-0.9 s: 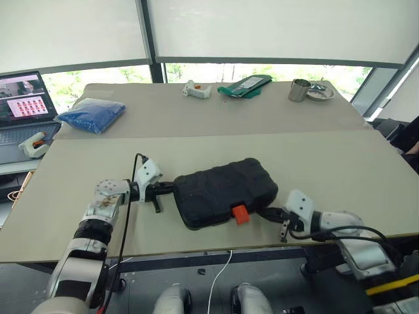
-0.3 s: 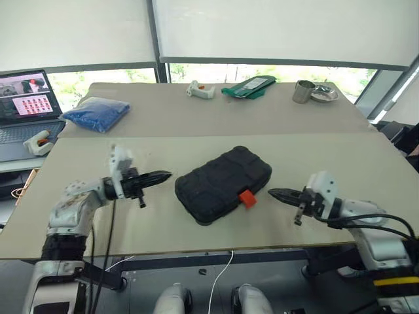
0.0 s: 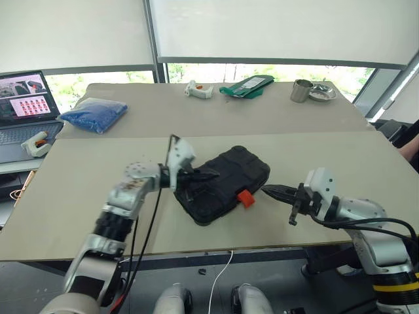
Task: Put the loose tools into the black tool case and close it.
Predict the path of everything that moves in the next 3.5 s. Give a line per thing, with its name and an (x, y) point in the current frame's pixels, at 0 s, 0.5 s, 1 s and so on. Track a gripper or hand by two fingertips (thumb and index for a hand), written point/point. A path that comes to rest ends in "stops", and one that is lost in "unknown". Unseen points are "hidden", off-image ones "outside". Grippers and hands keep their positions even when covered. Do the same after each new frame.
black tool case with orange latch: (223, 185) (221, 186) (218, 184) (216, 184) (215, 186) stops
left gripper: (219, 173)/(219, 175) (222, 176)/(222, 178) (219, 176)/(219, 178) (218, 178)/(218, 180) (218, 180)/(218, 182) (216, 181)/(216, 183) (171, 183)/(179, 198) (130, 191)/(145, 214)
right gripper: (261, 187)/(261, 189) (246, 205)/(246, 207) (237, 205)/(237, 207) (233, 192)/(233, 194) (240, 195)/(240, 197) (238, 200)/(238, 202) (262, 193)/(257, 207) (288, 193)/(279, 222)
human hand: outside outside (413, 253)/(415, 262) (400, 252)/(403, 262) (392, 252)/(397, 261) (399, 250)/(404, 257) outside outside

